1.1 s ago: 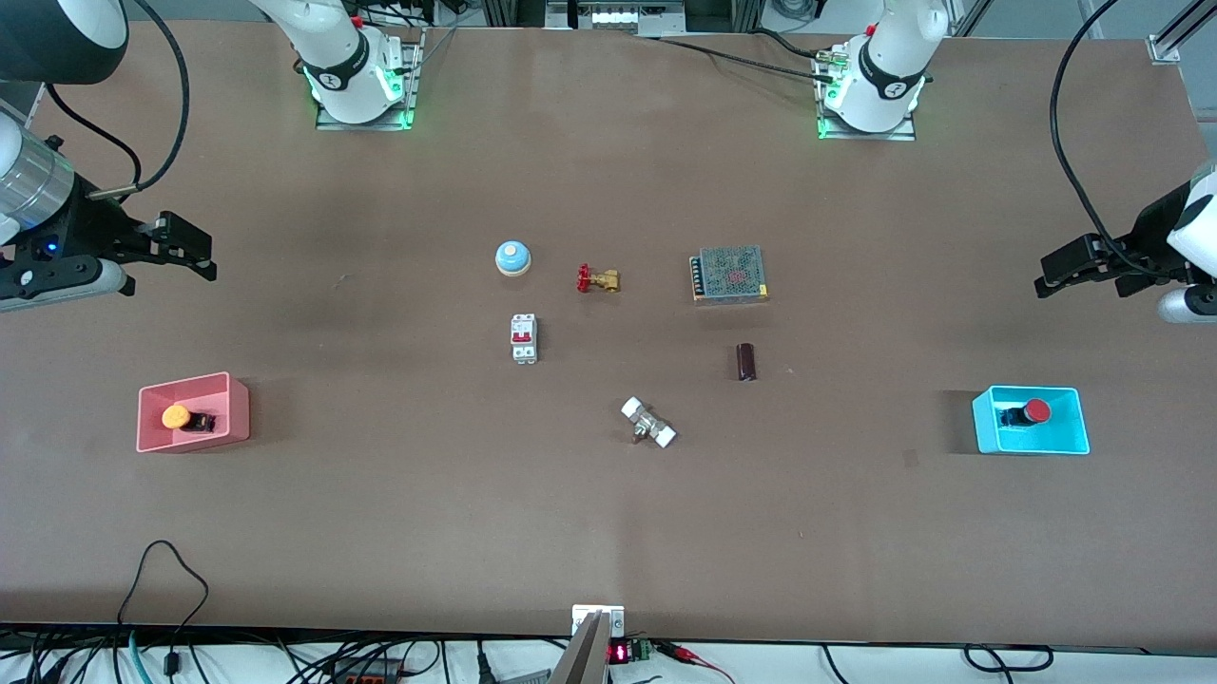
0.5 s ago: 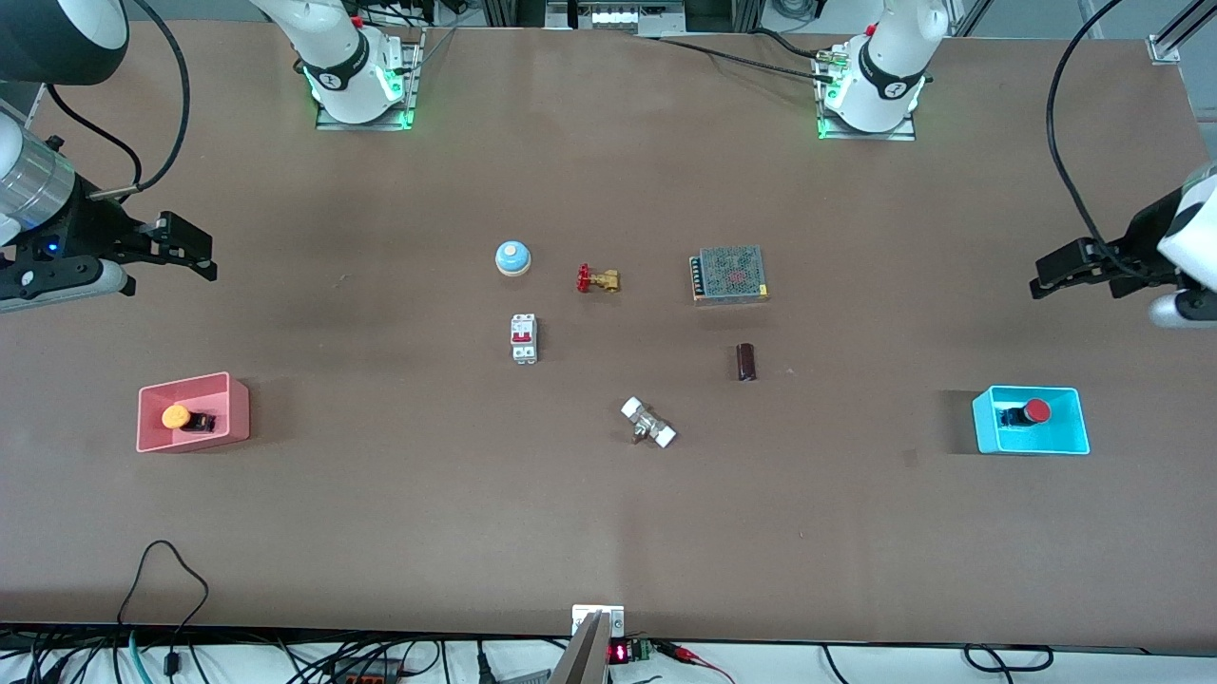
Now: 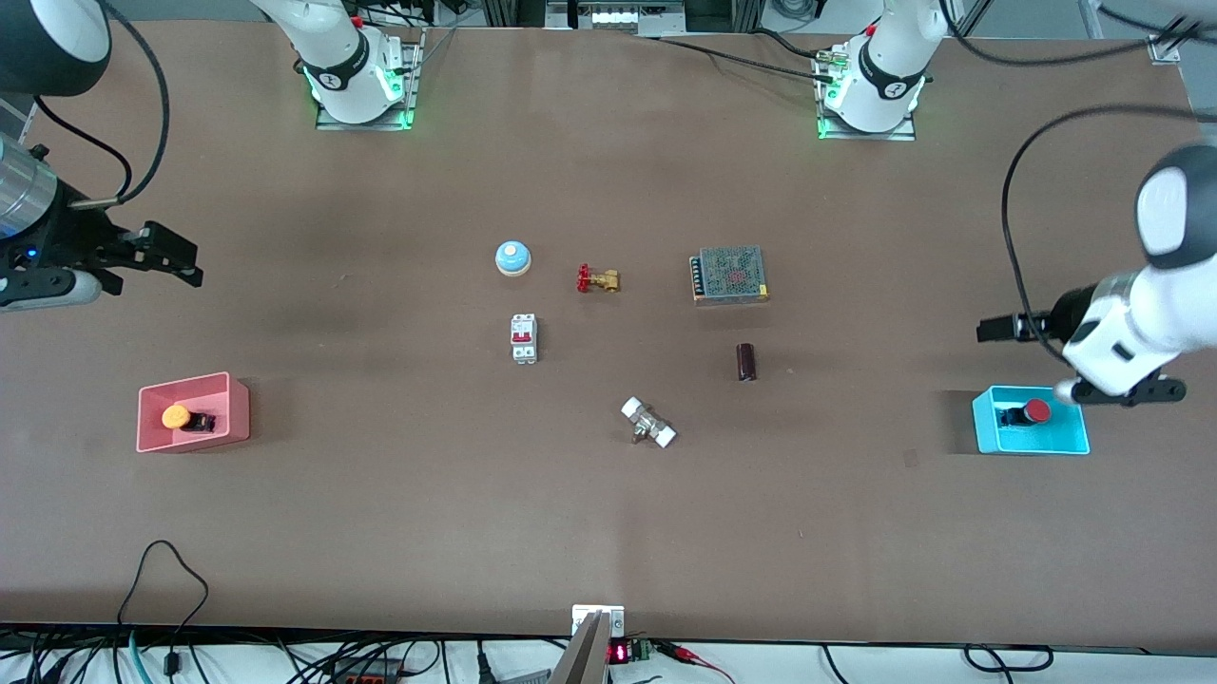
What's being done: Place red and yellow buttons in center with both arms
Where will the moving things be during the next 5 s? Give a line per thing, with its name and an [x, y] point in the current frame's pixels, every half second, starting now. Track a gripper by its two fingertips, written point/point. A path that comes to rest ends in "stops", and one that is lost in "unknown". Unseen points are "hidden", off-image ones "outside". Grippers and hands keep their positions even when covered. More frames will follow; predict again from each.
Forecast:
robot's left gripper: [981, 334]/[1043, 332] [1015, 395]/[1066, 383] [1007, 415]/[1056, 408] [1009, 419]/[1060, 418] [1009, 413]/[1061, 413] [1004, 409]/[1053, 410] [1004, 413]/[1050, 414] [1004, 412]/[1041, 414] [1004, 409]/[1031, 410] [1010, 412]/[1033, 413] [1040, 394]/[1065, 395]
robot's right gripper: [118, 287]/[191, 279] [112, 311]/[178, 311] [123, 368]/[183, 367] [126, 416]/[187, 408] [142, 428]/[200, 418] [152, 427]/[208, 416] [167, 425]/[220, 414] [164, 430]/[213, 420] [167, 432]/[207, 424] [177, 430]/[203, 425] [184, 423]/[205, 418]

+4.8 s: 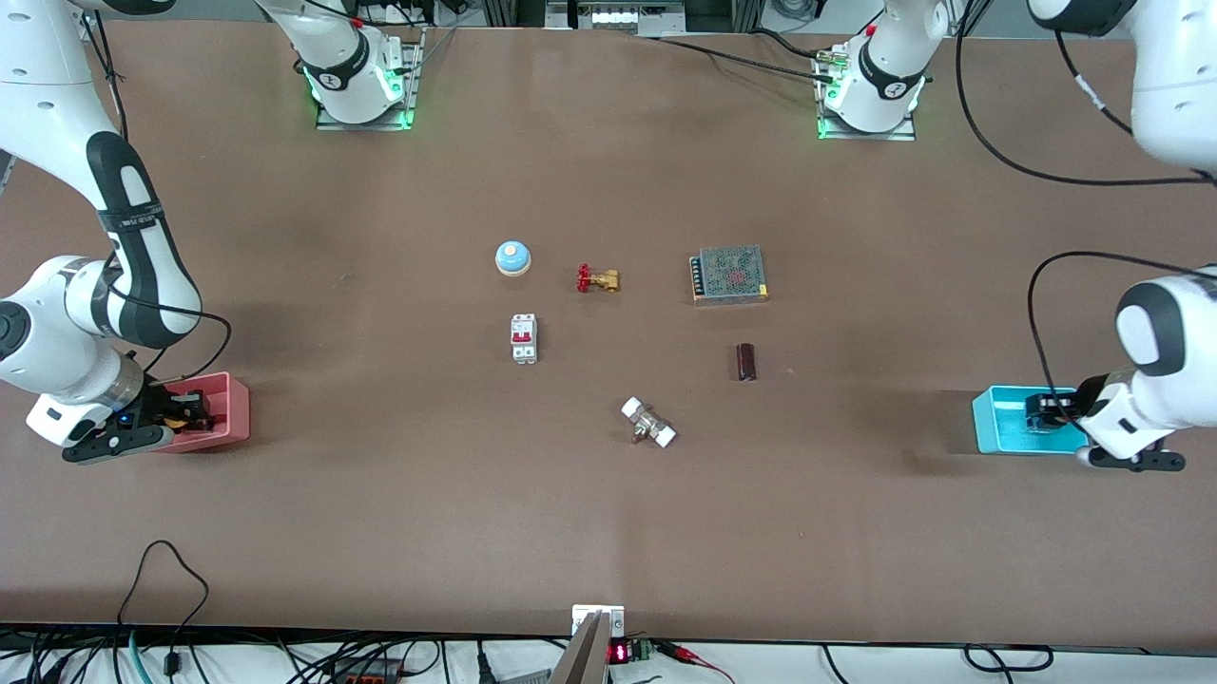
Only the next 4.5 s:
yellow push button: [186, 418] [196, 363] [357, 353] [422, 359] [433, 361] stops
red push button: [1048, 412] [999, 355] [920, 341] [890, 336] stops
robot's left gripper: [1029, 410]/[1053, 411] [997, 351]/[1022, 352] [893, 338]/[917, 339] [876, 333]/[897, 334] [865, 328]/[887, 328] [884, 356]/[933, 356] [976, 392]/[1035, 389] [1015, 354]/[1084, 350] [1029, 346]/[1098, 342] [1028, 340]/[1097, 337]
robot's right gripper: [182, 430]/[203, 425] [170, 377]/[193, 372] [366, 361]/[388, 359] [423, 375]/[442, 373] [426, 377]/[445, 375] [418, 378]/[453, 374] [335, 386]/[391, 385] [103, 285]/[172, 294] [90, 247]/[163, 252] [100, 240]/[174, 244]

